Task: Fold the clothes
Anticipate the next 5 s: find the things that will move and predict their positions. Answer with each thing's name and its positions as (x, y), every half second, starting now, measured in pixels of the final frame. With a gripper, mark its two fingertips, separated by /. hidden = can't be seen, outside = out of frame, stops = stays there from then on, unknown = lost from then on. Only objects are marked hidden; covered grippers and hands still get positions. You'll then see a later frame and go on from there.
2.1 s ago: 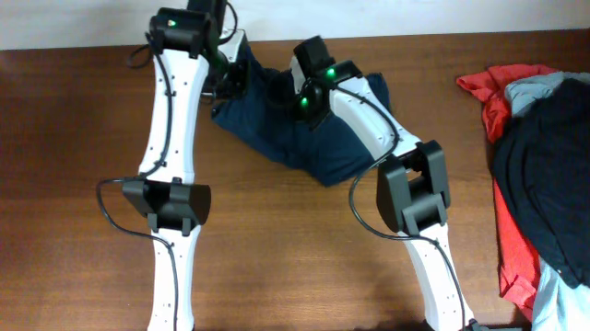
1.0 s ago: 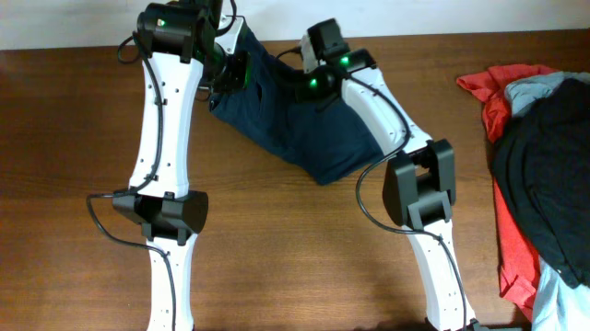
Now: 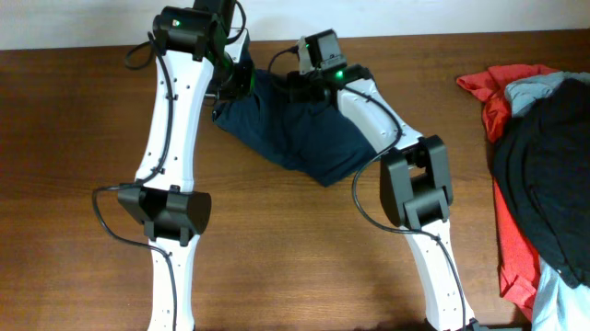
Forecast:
navy blue garment: (309, 120) (311, 121) (313, 122) (316, 123) (318, 123) (317, 122) (313, 124) (309, 129) (309, 133) (321, 133) (327, 132)
robot's left gripper: (240, 94)/(242, 94) (247, 96)/(249, 96) (247, 100)/(248, 100) (257, 100)/(259, 100) (256, 98)/(257, 98) (254, 97)/(256, 98) (244, 95)/(245, 95) (238, 94)/(240, 94) (242, 95)/(243, 95) (266, 94)/(267, 94) (264, 95)/(265, 95)
robot's right gripper: (287, 87)/(288, 87) (272, 103)/(272, 103) (279, 88)/(280, 88) (267, 96)/(269, 96) (316, 122)/(316, 122) (299, 154)/(299, 154) (287, 165)/(287, 165) (282, 168)/(282, 168) (333, 121)/(333, 121) (362, 126)/(362, 126) (364, 131)/(364, 131)

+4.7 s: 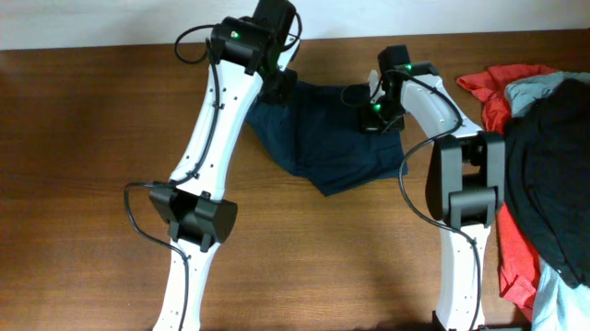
navy blue garment: (328, 133) (327, 132) (294, 130) (285, 134) (298, 141) (304, 143) (309, 144) (315, 145) (321, 147) (327, 148) (328, 146)
robot's left gripper: (273, 93)/(274, 93) (257, 94)/(258, 94) (215, 87)/(216, 88) (243, 93)/(245, 94) (278, 101)/(279, 102) (292, 112)/(294, 113) (298, 112)/(299, 113) (306, 118)/(307, 118) (323, 128)/(324, 129) (328, 128)/(329, 129) (333, 130)/(334, 130)
robot's right gripper: (363, 131)/(364, 131) (362, 132)/(363, 132) (328, 135)/(328, 135) (311, 137)/(311, 137) (311, 137)/(311, 137) (316, 137)/(316, 137) (360, 109)/(360, 109) (362, 96)/(362, 96) (357, 106)/(358, 106) (356, 105)/(356, 105) (357, 85)/(364, 85)

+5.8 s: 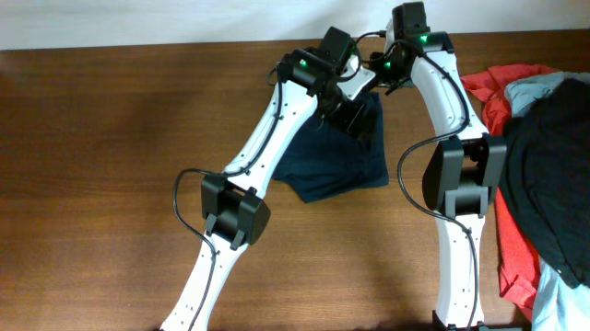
robot's left gripper: (344, 116)/(377, 132) (293, 90)/(320, 97) (311, 88)/(324, 93) (308, 105)/(321, 110) (306, 90)/(325, 98) (298, 61)/(321, 70) (294, 84)/(315, 91) (290, 90)/(311, 97) (283, 68)/(301, 75) (287, 74)/(295, 77) (283, 94)/(290, 96)
robot's right gripper: (373, 78)/(379, 79) (368, 92)/(368, 92) (340, 124)/(340, 124) (337, 176)/(337, 176) (339, 178)/(341, 179) (344, 113)/(347, 114) (356, 101)/(359, 101) (356, 109)/(369, 108) (358, 91)/(358, 91) (314, 127)/(314, 127) (307, 152)/(307, 152)

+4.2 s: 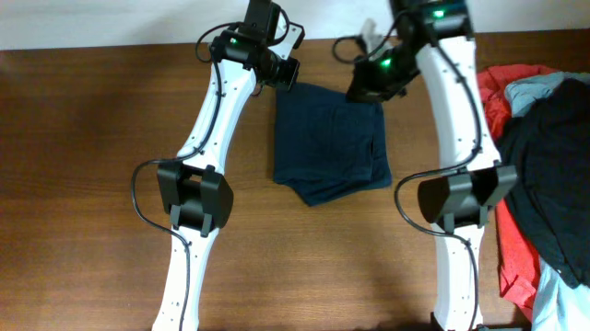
robot's left gripper: (286, 74)/(295, 77) (286, 86)/(294, 89) (279, 93)/(287, 96) (276, 93)/(284, 95) (279, 87)/(282, 88) (289, 111)/(290, 111) (294, 135)/(294, 135) (309, 124)/(309, 124) (316, 139)/(316, 139) (310, 171)/(310, 171) (308, 179)/(308, 179)
robot's right gripper: (343, 102)/(343, 102) (309, 134)/(309, 134) (306, 169)/(306, 169) (306, 191)/(306, 191) (313, 178)/(313, 178) (358, 168)/(358, 168) (364, 191)/(364, 191) stops

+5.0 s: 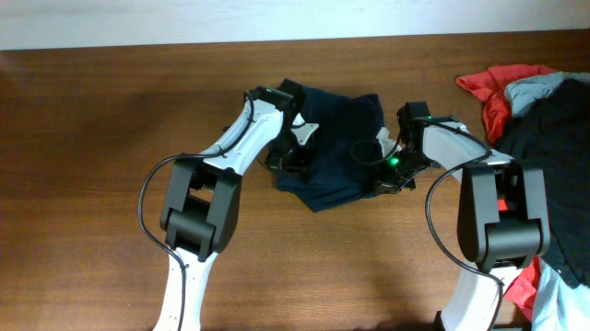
navy blue garment: (332, 147) (332, 147) (332, 147) (332, 147) (332, 147) (334, 148) (303, 114) (214, 91) (108, 93) (103, 94) (103, 95)
robot's left gripper: (308, 179)/(308, 179) (270, 123)/(307, 124) (266, 136)/(303, 136) (267, 143)/(304, 143) (275, 145)/(311, 146) (295, 146)/(295, 146) (270, 108)/(271, 108) (174, 93)/(175, 92) (79, 102)/(79, 101) (90, 129)/(91, 128) (92, 130)/(92, 129)
robot's right gripper: (366, 190)/(369, 191) (364, 190)/(369, 191) (367, 152)/(377, 154) (370, 138)/(382, 138) (366, 153)/(377, 154) (368, 155)/(375, 156) (381, 137)/(392, 138) (386, 143)/(400, 143) (386, 146)/(400, 147) stops

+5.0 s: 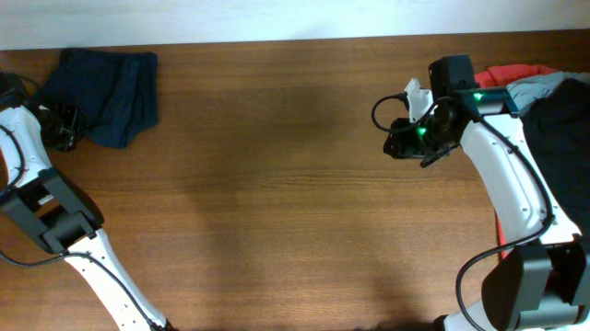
navy blue garment: (103, 95) (93, 98) (89, 99) (111, 84) (119, 83) (125, 82) stops
robot's left gripper: (92, 130)/(92, 129) (80, 134)/(80, 133) (76, 135)/(76, 134) (107, 119)/(107, 118) (118, 116)/(118, 115) (120, 124)/(126, 97) (99, 125)/(105, 94) (115, 69)/(137, 43) (119, 39)/(165, 20) (127, 46)/(175, 30) (127, 84)/(180, 67)
robot's right gripper: (386, 148)/(400, 149) (385, 149)/(400, 150) (385, 148)/(400, 149) (385, 148)/(400, 149) (385, 148)/(400, 149) (384, 148)/(401, 149) (379, 148)/(405, 149) (378, 148)/(417, 149) stops

